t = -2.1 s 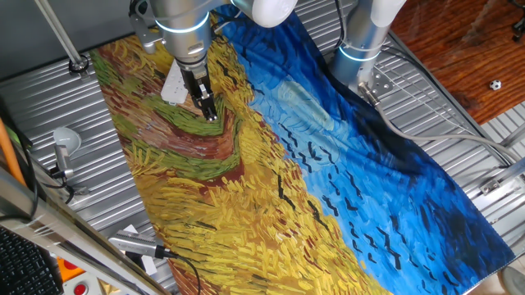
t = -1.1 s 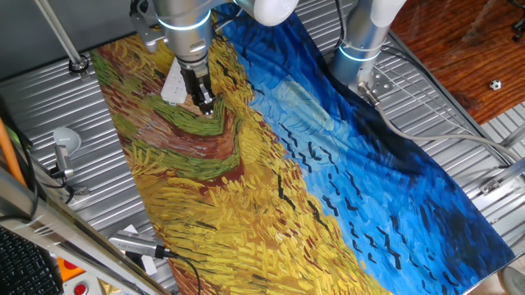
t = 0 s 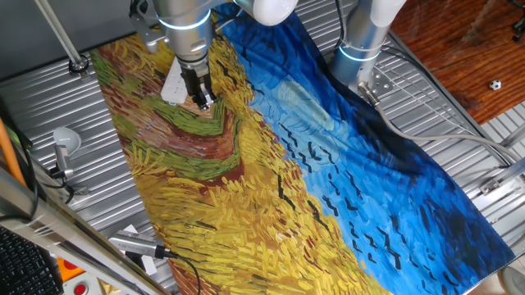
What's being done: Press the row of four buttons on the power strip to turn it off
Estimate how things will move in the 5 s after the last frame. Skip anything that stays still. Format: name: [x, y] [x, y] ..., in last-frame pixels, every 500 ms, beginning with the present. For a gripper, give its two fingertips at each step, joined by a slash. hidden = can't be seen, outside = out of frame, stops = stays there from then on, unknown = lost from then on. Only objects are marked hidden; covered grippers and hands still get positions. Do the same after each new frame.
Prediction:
black two-finger gripper: [206, 110]/[202, 100] [206, 104]/[197, 95] [202, 93]/[189, 86] [199, 86]/[184, 79] [197, 83]/[182, 76] [196, 76]/[182, 71] [195, 67]/[182, 63] [199, 60]/[179, 57] [202, 59]/[175, 56] stops

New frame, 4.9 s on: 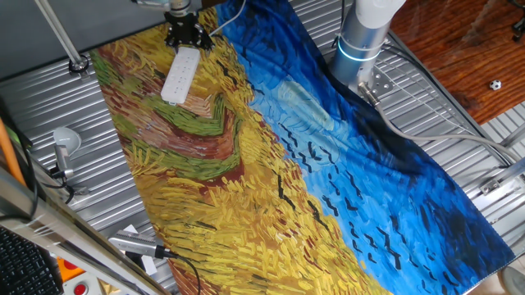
black two-finger gripper: [203, 57]/[176, 53] [204, 59]/[178, 57] [206, 61]/[180, 58] [206, 61]/[180, 59] [205, 61]/[180, 59] [205, 62]/[181, 60] [206, 62]/[181, 60] [203, 60]/[179, 57] [201, 66]/[176, 63] [200, 70]/[175, 67] [200, 71]/[176, 68]

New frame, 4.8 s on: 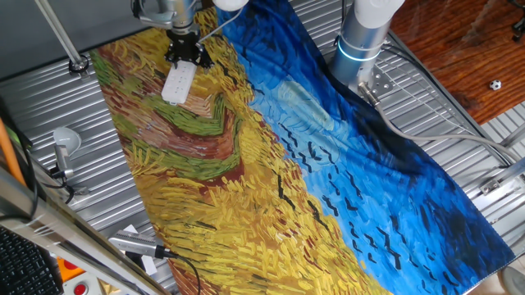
black two-finger gripper: [200, 71]/[176, 68] [200, 71]/[176, 68] [199, 72]/[179, 69] [198, 73]/[175, 69] [198, 74]/[172, 71] [198, 79]/[173, 76] [199, 81]/[175, 78] [197, 82]/[176, 79] [196, 82]/[175, 79] [195, 88]/[174, 85] [196, 91]/[175, 89]

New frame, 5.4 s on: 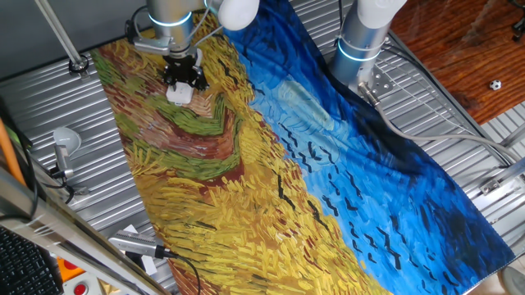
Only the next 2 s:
black two-finger gripper: [195, 93]/[174, 90] [195, 92]/[173, 90] [194, 86]/[172, 84] [194, 79]/[172, 77] [194, 81]/[174, 79]

